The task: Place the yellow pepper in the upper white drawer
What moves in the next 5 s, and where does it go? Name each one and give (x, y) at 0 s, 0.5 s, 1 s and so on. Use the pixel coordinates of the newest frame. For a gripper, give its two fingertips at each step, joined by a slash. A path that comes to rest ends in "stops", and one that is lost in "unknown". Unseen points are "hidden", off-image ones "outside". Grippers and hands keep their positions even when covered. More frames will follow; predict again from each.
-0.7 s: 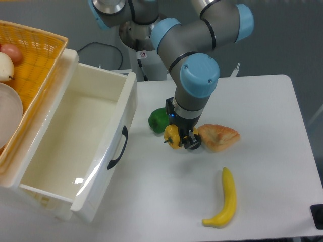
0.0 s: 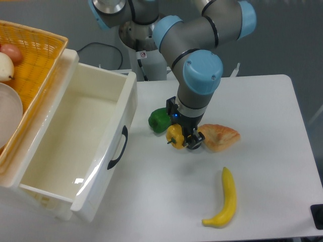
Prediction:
yellow bell pepper: (179, 136) (182, 131) (185, 126) (180, 120) (171, 114) (160, 108) (133, 103) (109, 104) (95, 114) (65, 119) (55, 116)
gripper: (182, 137)/(180, 134) (187, 136)/(185, 133) (191, 128)/(188, 125) (186, 123)/(182, 120) (182, 117)/(178, 114) (164, 110)/(160, 108) (134, 106)/(129, 103) (111, 108)/(106, 105) (110, 113)/(93, 103) (117, 117)/(85, 98) (126, 121)/(95, 101)

